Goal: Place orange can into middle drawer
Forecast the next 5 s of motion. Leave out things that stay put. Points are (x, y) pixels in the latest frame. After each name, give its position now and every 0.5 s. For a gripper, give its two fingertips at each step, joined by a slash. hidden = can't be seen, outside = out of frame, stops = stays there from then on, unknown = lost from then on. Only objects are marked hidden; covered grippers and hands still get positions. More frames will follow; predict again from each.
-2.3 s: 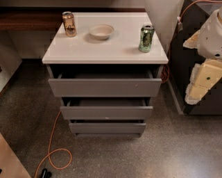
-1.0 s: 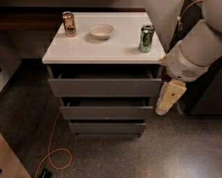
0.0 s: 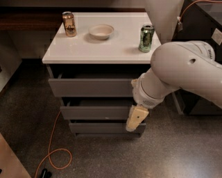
robot gripper: (130, 129)/(133, 82) (123, 133)/(125, 90) (119, 134)/(121, 94) (116, 133)/(117, 97) (114, 131)/(115, 97) (110, 130)/(111, 99) (107, 131)/(108, 102) (106, 130)/(108, 102) (106, 129)/(108, 101) (106, 126)/(109, 102) (105, 118)/(108, 105)

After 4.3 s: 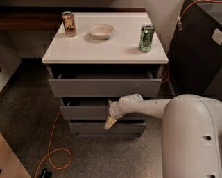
gray drawer: (106, 104) (106, 105) (106, 109) (106, 114) (106, 115) stops
robot gripper: (106, 128)/(109, 101) (105, 121)/(108, 104) (105, 121)/(107, 111) (106, 124)/(107, 118) (105, 126)/(106, 120) (106, 129)/(107, 125) (108, 127)/(109, 124) (110, 123)/(110, 120) (111, 119)/(112, 116) stops

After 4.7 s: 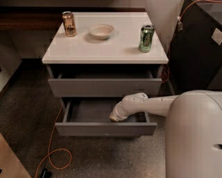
gray drawer: (106, 116) (106, 116) (106, 117) (106, 118) (106, 121) (106, 124) (106, 126) stops
robot gripper: (110, 118)/(111, 115) (109, 119)/(110, 116) (109, 120)/(110, 118) (108, 123)/(109, 120) (107, 127)/(108, 124) (105, 132)/(106, 130) (103, 135)/(104, 132) (101, 134)/(102, 131) (99, 124)/(100, 121) (97, 112)/(98, 109) (96, 101)/(97, 98)

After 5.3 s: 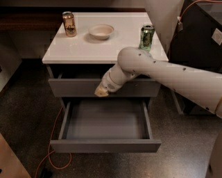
orange can: (69, 24) (69, 24) (69, 24) (69, 25) (68, 28) (67, 30) (66, 32) stops
gray drawer: (106, 127) (106, 127) (106, 127) (106, 129) (106, 135) (106, 139) (106, 143) stops
robot gripper: (95, 94)/(96, 91) (94, 89)/(98, 74) (93, 85)/(101, 60) (92, 77)/(102, 46) (90, 62)/(98, 27) (88, 59)/(97, 25) (86, 57)/(95, 23) (78, 51)/(90, 20) (72, 46)/(86, 19) (67, 41)/(83, 19) (65, 39)/(80, 19)

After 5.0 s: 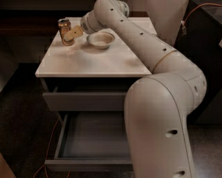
orange can: (66, 32) (66, 32) (66, 32) (67, 31) (68, 27) (67, 22) (65, 24) (64, 29) (62, 32) (61, 37) (61, 46)
robot gripper: (65, 39)/(80, 19) (61, 37)/(74, 19) (56, 34)/(68, 18) (58, 30)/(66, 20) (59, 25)/(65, 18) (57, 20)/(63, 13) (54, 22)/(61, 14) (53, 26)/(59, 18) (50, 30)/(57, 22) (49, 35)/(56, 26) (49, 44)/(56, 34)

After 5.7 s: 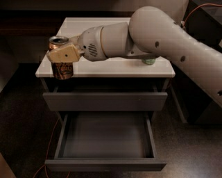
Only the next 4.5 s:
orange can: (61, 58) (69, 69) (73, 76) (80, 84) (94, 94) (103, 101) (113, 108) (116, 114) (117, 118) (116, 120)
robot gripper: (48, 56)/(55, 44) (55, 68)/(63, 56) (60, 76)/(67, 63) (67, 84)/(75, 71) (82, 94)/(89, 82) (93, 102)/(99, 90) (104, 110)/(109, 97) (108, 116)/(114, 103) (110, 121)/(115, 107) (109, 123)/(114, 109)

